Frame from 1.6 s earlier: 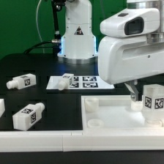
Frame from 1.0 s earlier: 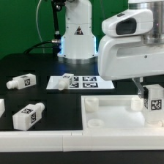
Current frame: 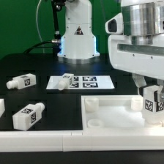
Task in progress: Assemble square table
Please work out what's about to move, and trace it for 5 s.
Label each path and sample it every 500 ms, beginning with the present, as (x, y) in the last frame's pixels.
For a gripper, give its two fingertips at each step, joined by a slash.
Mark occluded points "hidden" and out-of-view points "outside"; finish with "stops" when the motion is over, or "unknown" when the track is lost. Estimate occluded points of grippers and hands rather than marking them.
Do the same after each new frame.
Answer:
gripper: (147, 96)/(158, 99) (151, 95)/(156, 98) (145, 94)/outside (141, 97)/outside (147, 97)/outside (145, 97)/(159, 100) (152, 96)/(158, 100) (146, 96)/outside (139, 98)/outside (149, 99)/outside (149, 99)/outside

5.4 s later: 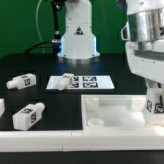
gripper: (157, 100)/outside (148, 97)/outside (142, 98)/outside (141, 101)/outside (149, 100)/outside (155, 100)/outside (150, 99)/outside (144, 100)/outside (145, 102)/outside (149, 102)/outside (150, 101)/(163, 104)

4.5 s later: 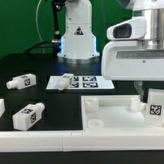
white square tabletop: (124, 116) (124, 115) (124, 113) (122, 109) (121, 112) (121, 115) stops
gripper: (149, 102)/outside (150, 101)/(163, 104) (154, 100)/(162, 104) (163, 98)/(162, 104) (163, 97)/(163, 106) (158, 78)/outside (158, 80)/outside (131, 76)/(149, 81) (113, 81)/(141, 83) (67, 90)/(98, 92) (46, 93)/(77, 95)

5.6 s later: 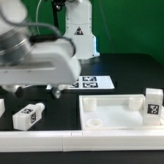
white table leg: (28, 116) (28, 116) (28, 116) (28, 116) (28, 116) (27, 116) (38, 102) (40, 100) (39, 102) (40, 106) (40, 106)
gripper: (26, 95)/(55, 95) (16, 99)/(45, 99) (17, 92)/(43, 94) (16, 95)/(41, 98) (12, 111)/(38, 114) (15, 115)/(32, 118) (31, 106)/(42, 107) (33, 102)/(44, 102) (32, 105)/(44, 105) (29, 105)/(49, 104) (26, 102)/(52, 102)

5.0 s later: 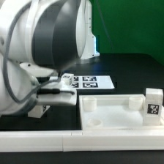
white table leg: (40, 106) (44, 101) (49, 96) (57, 86) (66, 75) (75, 78) (84, 85) (89, 93) (93, 100) (94, 104) (95, 107)
gripper: (26, 102)/(52, 102) (28, 102)/(49, 103) (39, 95)/(51, 95) (44, 89)/(57, 87) (61, 69)/(75, 68) (70, 76)/(84, 75) (76, 81)/(91, 82) (79, 86)/(94, 86) (87, 97)/(102, 96) (88, 103)/(102, 102) (87, 105)/(102, 104)

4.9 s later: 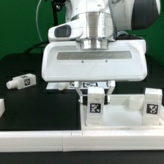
white table leg: (95, 107) (94, 107) (94, 107) (93, 107) (94, 107) (96, 108) (97, 108) (97, 108) (99, 108) (97, 107) (97, 108)
gripper: (87, 105)/(102, 104) (85, 100)/(117, 97) (77, 100)/(111, 95) (79, 101)/(101, 98) (88, 99)/(101, 101) (94, 100)/(99, 104) (88, 99)/(106, 104) (84, 101)/(117, 102) (88, 103)/(117, 101) (91, 101)/(106, 102) (100, 102)/(107, 107)

